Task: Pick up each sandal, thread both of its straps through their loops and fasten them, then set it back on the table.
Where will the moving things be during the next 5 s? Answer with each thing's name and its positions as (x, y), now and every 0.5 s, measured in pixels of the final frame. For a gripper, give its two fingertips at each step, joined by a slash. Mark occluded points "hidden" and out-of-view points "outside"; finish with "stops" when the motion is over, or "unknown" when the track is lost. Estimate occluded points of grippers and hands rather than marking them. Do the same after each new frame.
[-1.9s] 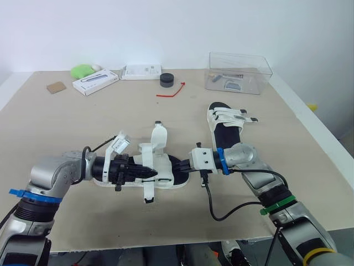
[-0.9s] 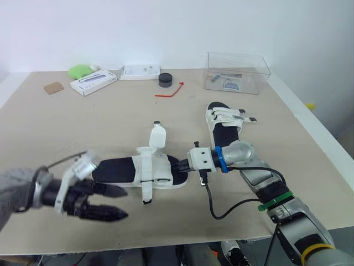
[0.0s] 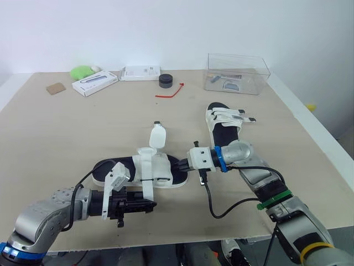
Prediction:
left gripper: (155, 203)/(157, 205) (154, 221)/(155, 223) (150, 229)/(152, 232) (137, 221)/(141, 237) (126, 182)/(124, 213) (152, 199)/(134, 222) (163, 199)/(146, 218) (158, 177)/(149, 188) (153, 156)/(153, 157) (157, 186)/(153, 208) (169, 187)/(149, 213)

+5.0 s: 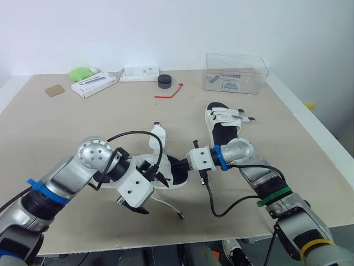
left gripper: (169, 187)/(149, 213) (170, 197)/(157, 212) (170, 202)/(164, 207) (173, 176)/(172, 178) (157, 146)/(157, 148) (153, 145)/(154, 147) (152, 148)/(153, 149) (152, 149)/(153, 150) (152, 149)/(153, 150) (153, 149)/(153, 151) (152, 145)/(153, 147)

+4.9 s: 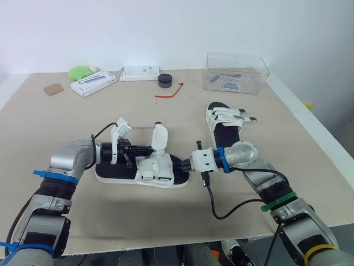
left gripper: (153, 149)/(154, 151) (147, 127)/(148, 130) (156, 122)/(156, 124) (164, 116)/(165, 119) (173, 111)/(174, 113) (167, 129)/(168, 132) (161, 140)/(162, 147) (153, 141)/(153, 156) (150, 166)/(152, 183) (158, 203)/(162, 212) (167, 194)/(168, 196)

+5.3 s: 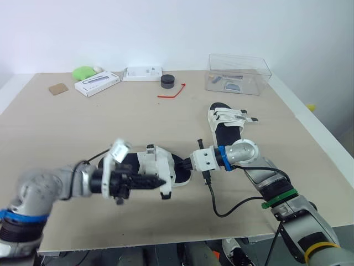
left gripper: (165, 181)/(166, 182) (164, 160)/(165, 162) (167, 161)/(168, 162) (170, 165)/(171, 167) (167, 171)/(168, 172) (165, 175)/(166, 176) (168, 167)/(169, 169) (170, 160)/(171, 162) (168, 155)/(169, 162) (160, 152)/(159, 172) (148, 167)/(149, 187)

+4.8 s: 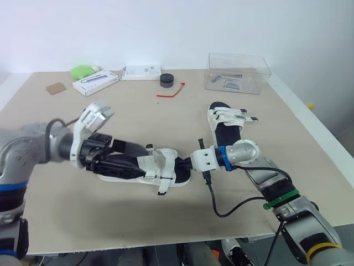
left gripper: (150, 152)/(146, 173) (145, 188)/(154, 208) (159, 180)/(169, 202) (170, 193)/(172, 198) (162, 216)/(162, 218) (153, 186)/(143, 211) (177, 189)/(160, 212) (181, 197)/(168, 209) (177, 180)/(175, 182) (173, 159)/(173, 161) (171, 145)/(173, 147)

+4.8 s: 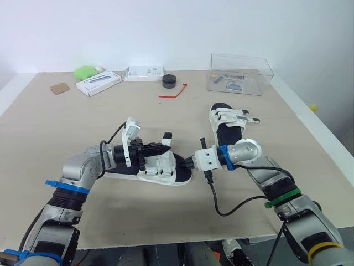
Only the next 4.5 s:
white and black sandal: (146, 166) (146, 166) (146, 166) (146, 166) (146, 166) (148, 166) (156, 167) (158, 168) (152, 157) (125, 121)
left gripper: (170, 146)/(171, 148) (174, 142)/(176, 146) (177, 138)/(180, 143) (176, 141)/(179, 146) (166, 148)/(167, 150) (152, 135)/(153, 140) (140, 140)/(143, 157) (162, 140)/(156, 164) (168, 140)/(159, 149) (125, 101)/(123, 108)
right gripper: (179, 163)/(179, 167) (179, 163)/(179, 167) (180, 163)/(180, 167) (180, 163)/(180, 167) (180, 163)/(180, 167) (183, 161)/(183, 167) (198, 151)/(196, 167) (212, 140)/(207, 166) (211, 142)/(205, 167) (208, 134)/(200, 158)

